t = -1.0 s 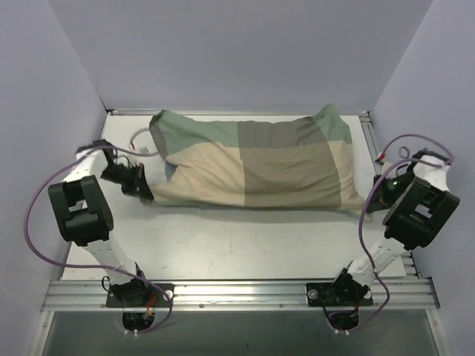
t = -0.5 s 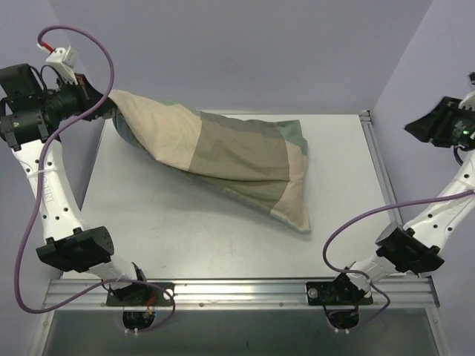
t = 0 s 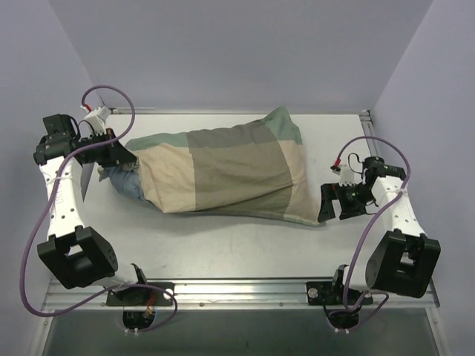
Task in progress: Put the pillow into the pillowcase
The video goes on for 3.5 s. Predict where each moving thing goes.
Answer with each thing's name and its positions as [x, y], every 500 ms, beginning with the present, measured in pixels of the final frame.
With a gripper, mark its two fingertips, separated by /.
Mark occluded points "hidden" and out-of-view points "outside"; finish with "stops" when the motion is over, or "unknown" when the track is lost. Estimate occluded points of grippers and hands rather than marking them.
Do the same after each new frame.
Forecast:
pillow in patchwork pillowcase: [221, 170] [218, 165] [229, 163] [255, 161] [256, 124] [250, 125] [248, 163] [246, 182]
left gripper: [137, 158]/[134, 161] [136, 158]/[133, 161] [127, 136]/[124, 139] [118, 93]/[116, 97] [134, 99]/[132, 102] [134, 143]/[128, 146] [164, 148]/[148, 148] [188, 151]/[167, 149]
right gripper: [318, 222]/[341, 219] [308, 207]/[318, 207] [334, 167]/[338, 169] [384, 110]/[387, 114] [372, 109]/[375, 112] [356, 153]/[363, 155] [331, 161]/[348, 159] [310, 168]/[332, 163]

